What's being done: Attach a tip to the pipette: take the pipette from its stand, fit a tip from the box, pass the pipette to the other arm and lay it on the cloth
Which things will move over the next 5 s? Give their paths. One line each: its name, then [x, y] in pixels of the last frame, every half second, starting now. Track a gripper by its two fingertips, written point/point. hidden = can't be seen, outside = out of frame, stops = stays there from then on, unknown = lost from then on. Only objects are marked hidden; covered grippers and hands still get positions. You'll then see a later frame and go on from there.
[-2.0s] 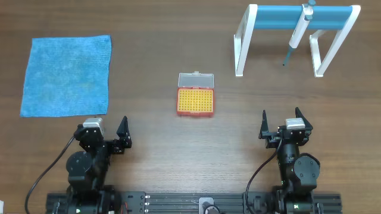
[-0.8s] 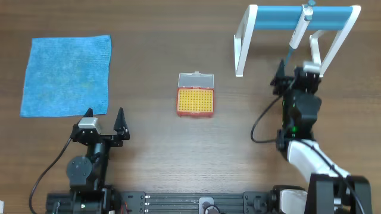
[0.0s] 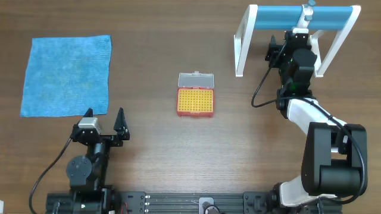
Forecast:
white and blue pipette: [300, 30] [292, 31] [287, 34] [220, 53] [203, 70] [197, 76] [195, 77] [195, 77] [195, 78] [195, 77] [197, 75]
right gripper: [273, 34]/[301, 37] [282, 35]/[293, 36] [277, 38]/[289, 38] [209, 55]/[220, 54] [193, 70]/[202, 70] [187, 76]/[196, 76] stops

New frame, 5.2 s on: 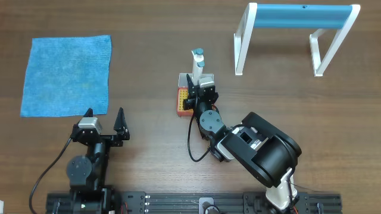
white and blue pipette: [197, 74] [198, 75] [196, 78] [204, 79] [198, 87] [188, 96] [185, 99] [185, 100] [182, 105] [179, 108] [177, 108]
left gripper: [90, 108]/[121, 107] [90, 108]/[121, 107] [90, 108]/[121, 107] [90, 108]/[121, 107] [90, 108]/[121, 107] [90, 108]/[121, 107] [90, 108]/[121, 107] [110, 110]/[130, 110] [134, 93]/[143, 97] [159, 82]/[164, 92] [190, 86]/[191, 102]
right gripper: [188, 74]/[196, 74] [188, 74]/[197, 75] [189, 77]/[201, 75] [191, 76]/[201, 77] [183, 90]/[192, 89] [173, 107]/[180, 103] [168, 114]/[175, 108] [169, 115]/[175, 110] [167, 121]/[173, 115] [164, 126]/[170, 119] [161, 127]/[167, 120]

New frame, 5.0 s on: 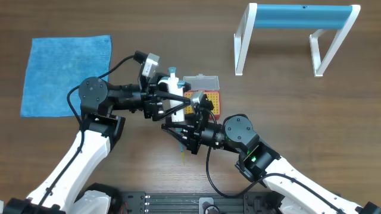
white and blue pipette: [177, 108] [177, 109] [156, 96] [126, 84] [59, 80] [56, 75] [73, 71] [61, 68] [62, 68] [62, 74] [60, 76]
left gripper: [190, 86]/[191, 102] [187, 88]/[187, 94] [158, 72]/[161, 77] [122, 60]/[126, 63] [51, 62]/[56, 62] [50, 62]/[58, 62] [70, 59]/[80, 60] [57, 54]/[67, 55] [54, 54]/[69, 54] [48, 53]/[71, 51] [25, 48]/[50, 47]
right gripper: [161, 127]/[167, 120] [162, 128]/[167, 121] [186, 109]/[194, 102] [204, 94]/[214, 87] [202, 96]/[208, 92] [194, 100]/[199, 98] [186, 104]/[190, 102] [184, 106]/[188, 103] [184, 105]/[188, 102] [184, 103]/[188, 100] [192, 95]/[203, 91]

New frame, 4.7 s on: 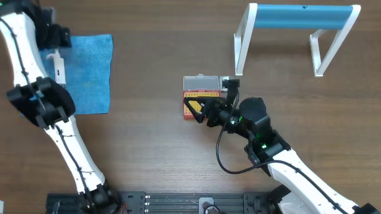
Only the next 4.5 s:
left gripper: [43, 48]/[69, 46] [13, 49]/[38, 48] [65, 113]/[90, 105] [92, 142]/[116, 130] [99, 131]/[127, 126] [101, 112]/[133, 116] [102, 106]/[134, 112] stops
right gripper: [183, 100]/[188, 99] [198, 92]/[214, 86] [233, 122]/[256, 110] [247, 139]/[273, 129] [246, 146]/[271, 140] [246, 149]/[270, 144] [246, 149]/[270, 144] [250, 141]/[275, 137] [268, 109]/[297, 108] [271, 109]/[299, 108]

